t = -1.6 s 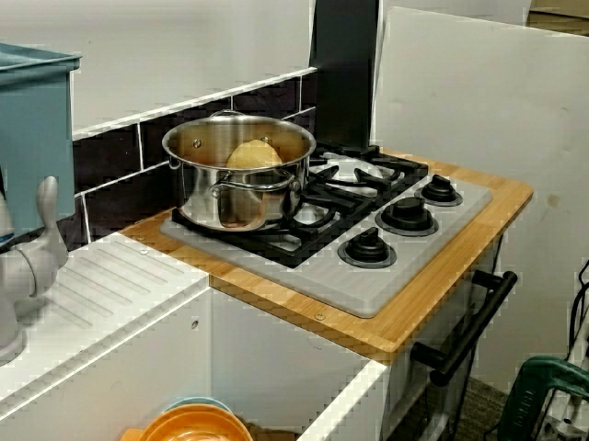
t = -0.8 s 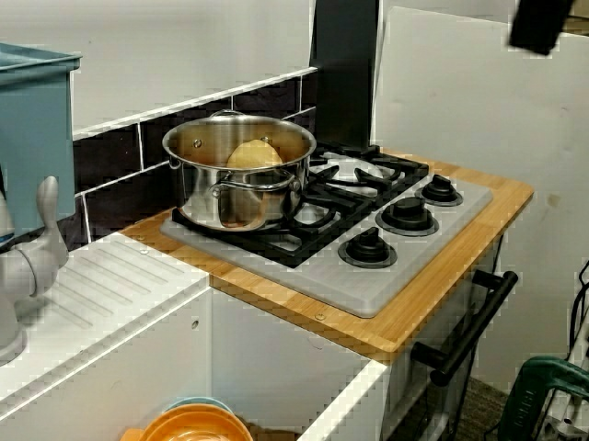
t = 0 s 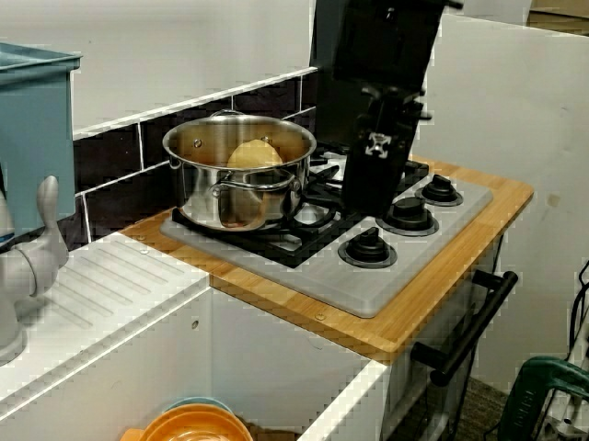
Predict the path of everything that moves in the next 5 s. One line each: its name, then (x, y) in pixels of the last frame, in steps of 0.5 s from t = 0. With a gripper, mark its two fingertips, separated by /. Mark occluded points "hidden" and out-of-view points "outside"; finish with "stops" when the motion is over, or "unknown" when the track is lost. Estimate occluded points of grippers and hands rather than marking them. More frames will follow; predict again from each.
black robot gripper: (364, 214)/(381, 203) (315, 266)/(333, 247) (266, 318)/(285, 292) (227, 368)/(246, 334) (225, 409)/(245, 370) (215, 419)/(234, 377) (208, 425)/(226, 381) (203, 423)/(222, 381) (204, 430)/(223, 394) (206, 439)/(225, 409) (207, 439)/(222, 424)

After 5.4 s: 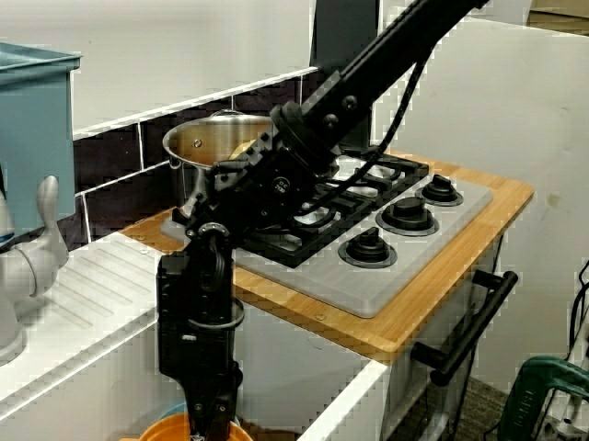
orange pot: (194, 438) (202, 429) (210, 419) (220, 393) (231, 356) (240, 317) (237, 267) (243, 224) (262, 183) (292, 138) (323, 121)
white and orange toy sushi: hidden hidden (218, 437) (226, 414) (239, 375) (249, 334) (246, 282) (251, 236) (268, 193) (297, 147) (327, 127)
black robot gripper: (208, 439)/(218, 435) (213, 417)/(223, 409) (219, 392)/(227, 383) (228, 358)/(236, 348) (239, 317)/(247, 307) (248, 274)/(256, 265) (247, 226)/(254, 217) (254, 186)/(260, 177) (273, 148)/(280, 140) (305, 107)/(311, 101) (337, 93)/(343, 87)

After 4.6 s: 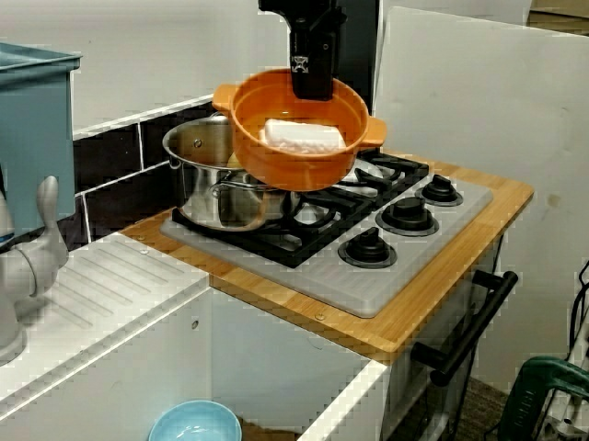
orange pot: (298, 130) (330, 119) (361, 108) (393, 97) (408, 100) (413, 106) (396, 113) (379, 121) (369, 132) (363, 138) (358, 141)
white and orange toy sushi: (303, 138) (333, 125) (363, 112) (393, 99) (408, 101) (412, 106) (395, 113) (377, 120) (368, 131) (361, 136) (354, 136)
black robot gripper: (311, 99)/(318, 93) (343, 91)/(349, 85) (375, 83)/(381, 78) (407, 75)/(413, 70) (422, 81)/(429, 77) (428, 91)/(435, 87) (410, 100)/(418, 96) (393, 108)/(400, 105) (383, 121)/(391, 117) (377, 128)/(388, 123) (372, 131)/(388, 125)

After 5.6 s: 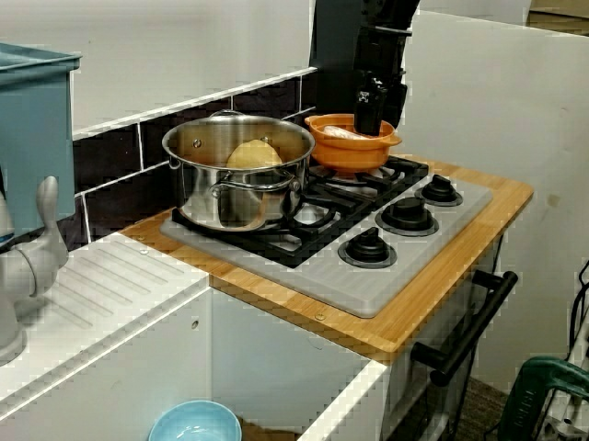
black robot gripper: (365, 134)/(388, 128) (369, 115)/(393, 108) (368, 105)/(391, 98) (358, 110)/(380, 103) (349, 117)/(370, 109) (348, 122)/(369, 115) (347, 126)/(368, 118) (346, 125)/(367, 118) (344, 125)/(366, 118) (343, 126)/(364, 119) (341, 130)/(363, 124)

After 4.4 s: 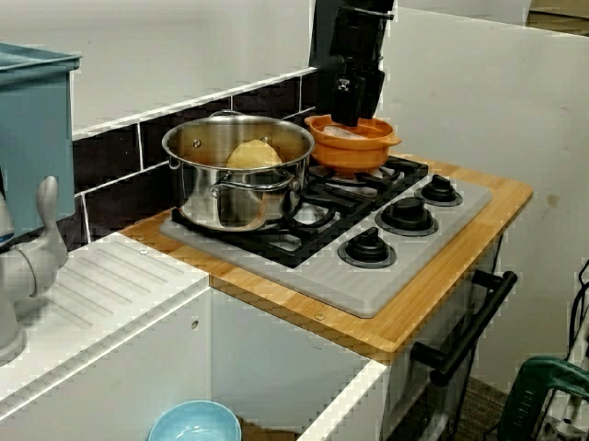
white and orange toy sushi: (346, 137) (346, 138) (346, 138) (346, 139) (347, 138) (347, 138) (349, 136) (351, 127) (354, 114) (351, 102) (345, 90)
black robot gripper: (343, 125)/(364, 118) (341, 130)/(363, 123) (339, 134)/(362, 128) (338, 138)/(361, 132) (340, 139)/(359, 133) (341, 140)/(358, 134) (343, 138)/(360, 130) (345, 127)/(362, 119) (348, 111)/(365, 102) (346, 97)/(363, 88) (340, 85)/(356, 76)

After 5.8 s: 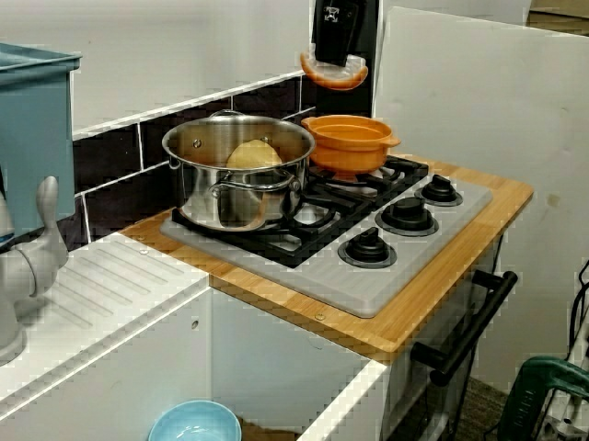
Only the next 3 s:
white and orange toy sushi: (334, 72) (316, 75) (297, 76) (278, 75) (259, 74) (258, 75) (256, 79)
black robot gripper: (329, 65)/(346, 56) (312, 68)/(327, 58) (293, 70)/(308, 59) (275, 69)/(289, 59) (256, 68)/(270, 58) (255, 69)/(269, 59) (252, 73)/(266, 62)

